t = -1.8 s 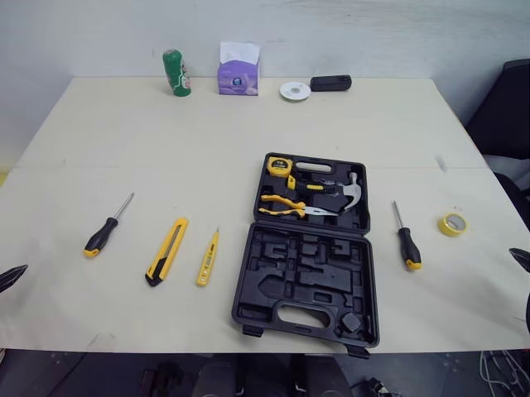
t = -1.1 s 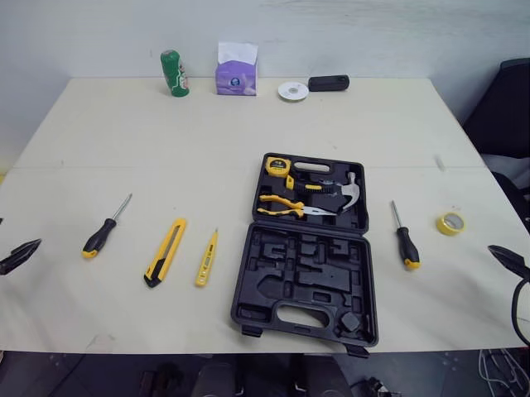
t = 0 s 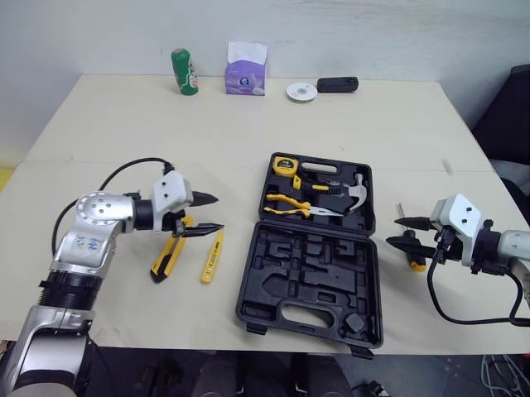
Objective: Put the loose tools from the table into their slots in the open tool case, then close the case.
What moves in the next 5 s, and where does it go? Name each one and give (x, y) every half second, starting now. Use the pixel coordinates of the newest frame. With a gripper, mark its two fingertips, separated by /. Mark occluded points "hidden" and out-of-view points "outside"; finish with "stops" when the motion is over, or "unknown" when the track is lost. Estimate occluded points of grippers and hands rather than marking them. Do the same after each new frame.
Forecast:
black plastic tool case: (311, 248) (311, 248) (311, 248) (309, 248) (300, 250) (298, 250) stops
left gripper: (219, 199)/(224, 226) (232, 206)/(236, 225) (245, 214)/(247, 223) (254, 220)/(254, 223) (242, 224)/(242, 227) (228, 219)/(228, 222) (215, 215)/(215, 218) (169, 204)/(174, 215) (113, 194)/(127, 215) outside outside
right gripper: (393, 221)/(385, 240) (385, 226)/(379, 240) (376, 232)/(373, 239) (366, 236)/(365, 238) (353, 232)/(353, 235) (357, 230)/(357, 233) (361, 227)/(360, 232) (395, 216)/(389, 230) (443, 200)/(427, 227) outside outside

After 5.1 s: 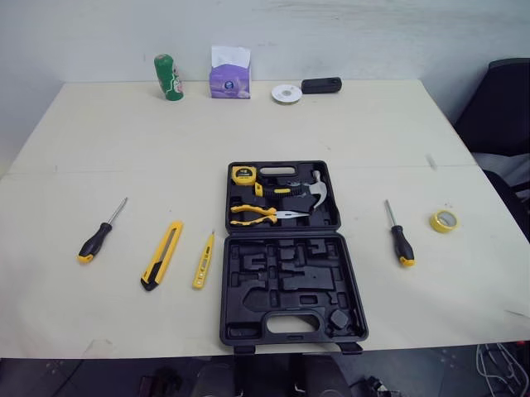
black and yellow screwdriver: (106, 229) (106, 229) (106, 229) (106, 229) (106, 229) (106, 228) (115, 202) (166, 208) (228, 222) (290, 237) (292, 245)
left gripper: outside (0, 236)/(17, 255) (42, 230)/(67, 245) (66, 230)/(93, 245) (79, 234)/(104, 252) (91, 239)/(104, 249) (104, 213)/(113, 224) (152, 215)/(158, 225) (209, 224)/(211, 234) (265, 234)/(263, 243) (269, 241)/(267, 249)
right gripper: outside (509, 213)/(468, 239) (400, 195)/(376, 237) (344, 194)/(330, 246) (323, 205)/(315, 262) (321, 203)/(314, 258) (335, 207)/(325, 258) (350, 211)/(338, 260) (366, 215)/(350, 262) (382, 218)/(363, 264) (384, 216)/(361, 259)

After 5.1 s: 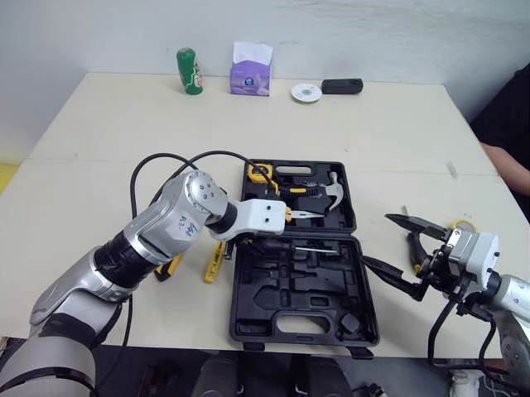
black and yellow screwdriver: (292, 247) (287, 243) (286, 244) (282, 244) (282, 244) (282, 244) (282, 244) (282, 246) (283, 247) (283, 248) (278, 248)
left gripper: (270, 242)/(267, 251) (267, 239)/(264, 248) (269, 240)/(266, 249) (275, 240)/(273, 250) (283, 238)/(281, 246) (291, 237)/(290, 241) (290, 241)/(288, 246) (291, 242)/(290, 247) (293, 230)/(293, 235) (273, 213)/(276, 225) (147, 214)/(168, 237)
right gripper: (384, 215)/(360, 258) (386, 215)/(361, 256) (387, 222)/(363, 264) (387, 224)/(364, 266) (395, 225)/(369, 266) (403, 225)/(374, 265) (401, 228)/(372, 268) (402, 220)/(371, 259) (418, 220)/(385, 258) (448, 228)/(411, 263) (502, 251)/(456, 278)

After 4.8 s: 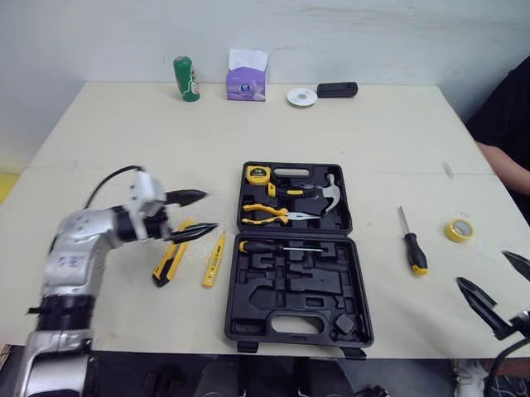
black and yellow screwdriver: (412, 242) (412, 242) (412, 242) (412, 242) (412, 242) (412, 242) (412, 242) (413, 242) (409, 238) (385, 219) (339, 238)
left gripper: (207, 194)/(218, 224) (56, 245)/(93, 257) (9, 280)/(53, 279) (130, 231)/(157, 254) (239, 203)/(256, 249) (263, 218)/(271, 271) (282, 231)/(283, 288) (281, 233)/(280, 289) (277, 233)/(275, 289) (257, 230)/(256, 283) (227, 234)/(229, 282)
right gripper: (502, 251)/(456, 278) outside outside outside (462, 246)/(424, 257) (446, 251)/(414, 260) (431, 256)/(406, 261) (426, 256)/(406, 261) (419, 251)/(404, 257) (402, 225)/(392, 241) (361, 237)/(358, 252)

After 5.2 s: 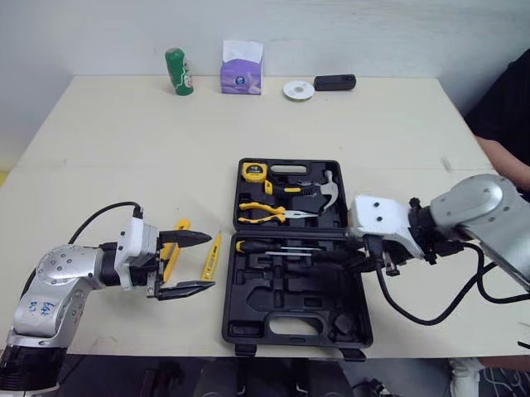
black and yellow screwdriver: (315, 256) (306, 260) (299, 260) stops
left gripper: (212, 238)/(215, 283) (212, 246)/(217, 291) (214, 242)/(220, 286) (217, 234)/(224, 279) (219, 232)/(226, 276) (220, 230)/(228, 273) (224, 231)/(230, 274) (223, 234)/(230, 278) (221, 238)/(227, 282) (194, 235)/(204, 276) (94, 243)/(123, 271)
right gripper: (338, 252)/(340, 264) (325, 255)/(326, 265) (317, 255)/(318, 265) (313, 254)/(314, 265) (307, 254)/(307, 264) (300, 255)/(300, 263) (295, 255)/(295, 260) (294, 254)/(294, 259) (289, 256)/(289, 261) (312, 245)/(310, 261) (422, 230)/(402, 257)

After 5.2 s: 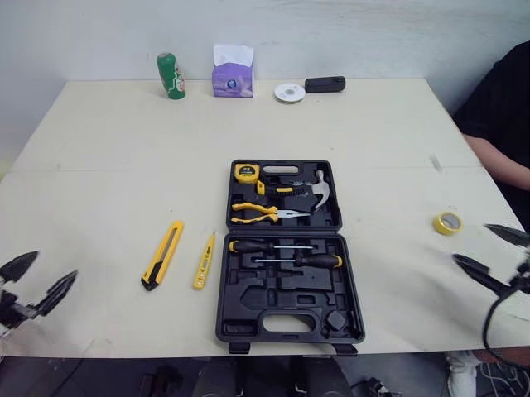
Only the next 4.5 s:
yellow voltage tester pen: (210, 260) (210, 260) (210, 260) (210, 260) (210, 260) (210, 260) (210, 260) (210, 260) (209, 260) (198, 247)
left gripper: (39, 251)/(78, 270) (0, 294)/(10, 305) (64, 270)/(86, 284) (128, 246)/(162, 263) (177, 255)/(212, 268) (195, 258)/(227, 264) (200, 259)/(229, 264) (200, 258)/(228, 263) (201, 259)/(221, 263) (191, 250)/(204, 252)
right gripper: (484, 225)/(452, 255) outside outside (398, 210)/(381, 252) (364, 214)/(357, 264) (353, 209)/(349, 263) (348, 206)/(341, 259) (348, 209)/(341, 263) (349, 215)/(342, 269) (354, 212)/(347, 265)

